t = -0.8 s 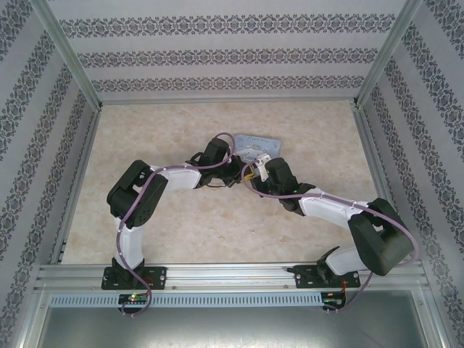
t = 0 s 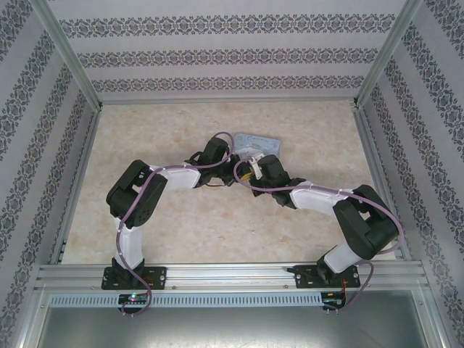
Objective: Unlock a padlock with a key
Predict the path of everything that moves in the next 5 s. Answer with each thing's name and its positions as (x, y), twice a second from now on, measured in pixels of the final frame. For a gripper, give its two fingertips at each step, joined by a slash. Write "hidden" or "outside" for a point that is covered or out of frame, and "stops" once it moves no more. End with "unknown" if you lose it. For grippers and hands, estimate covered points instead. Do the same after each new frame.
light blue cartoon tin box: (256, 152) (255, 152) (252, 153) (249, 154) (248, 153) stops
robot's left gripper: (252, 173)/(253, 173) (252, 172)/(253, 171) (250, 176)/(251, 175) (247, 178)/(248, 178) (243, 187)/(249, 184) (239, 183)/(249, 177) (231, 154)/(243, 147) (219, 152)/(232, 145) (218, 154)/(231, 147) (217, 154)/(230, 148) (216, 160)/(231, 157)
robot's right gripper: (253, 176)/(254, 176) (251, 176)/(254, 176) (252, 175)/(258, 176) (250, 176)/(255, 178) (255, 170)/(260, 173) (257, 157)/(262, 160) (255, 169)/(260, 171) (250, 174)/(254, 176) stops

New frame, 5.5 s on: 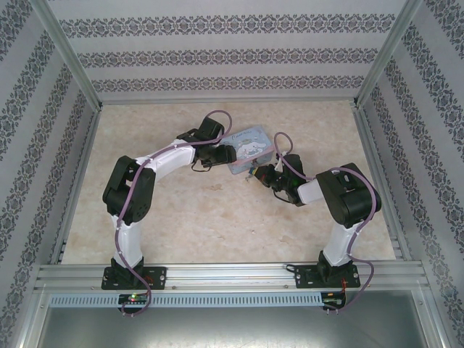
small blue padlock: (252, 170) (255, 167) (261, 162) (278, 162) (293, 164) (300, 169) (304, 173) (304, 173) hidden hidden hidden
small silver key: (248, 178) (251, 175) (256, 170) (270, 169) (283, 169) (290, 174) (294, 176) (294, 176) hidden hidden hidden
robot's left gripper: (218, 161)/(234, 159) (220, 161)/(235, 159) (222, 163)/(236, 160) (217, 173)/(231, 171) (216, 169)/(231, 167) (206, 165)/(225, 162) (179, 154)/(205, 150) (147, 156)/(174, 154) (125, 163)/(152, 158) (132, 168)/(157, 166) (140, 160)/(164, 161)
robot's right gripper: (254, 172)/(255, 172) (257, 168)/(258, 168) (263, 164)/(264, 164) (271, 159)/(271, 159) (295, 168)/(295, 169) (306, 168)/(310, 184) (319, 147)/(332, 164) (319, 149)/(342, 162) (317, 154)/(343, 161) (311, 157)/(336, 161) (301, 157)/(325, 157)

